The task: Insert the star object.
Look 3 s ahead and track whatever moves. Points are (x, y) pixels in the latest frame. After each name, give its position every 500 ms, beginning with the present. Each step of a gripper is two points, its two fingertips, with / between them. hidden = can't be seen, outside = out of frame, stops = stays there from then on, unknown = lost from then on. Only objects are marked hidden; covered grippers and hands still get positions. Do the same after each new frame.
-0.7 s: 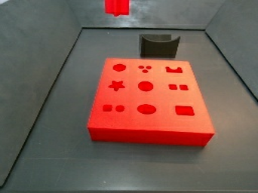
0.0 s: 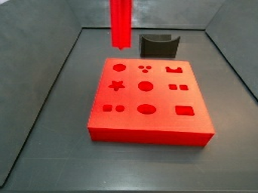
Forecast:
red star peg: (121, 20) (122, 44) (120, 59) (117, 65) (114, 68) (113, 74) (112, 83)
robot gripper: outside (114, 23)/(130, 23) (113, 41)/(129, 41) (110, 48)/(125, 48) (106, 53)/(121, 53) (106, 60)/(120, 60) (105, 72)/(120, 72)

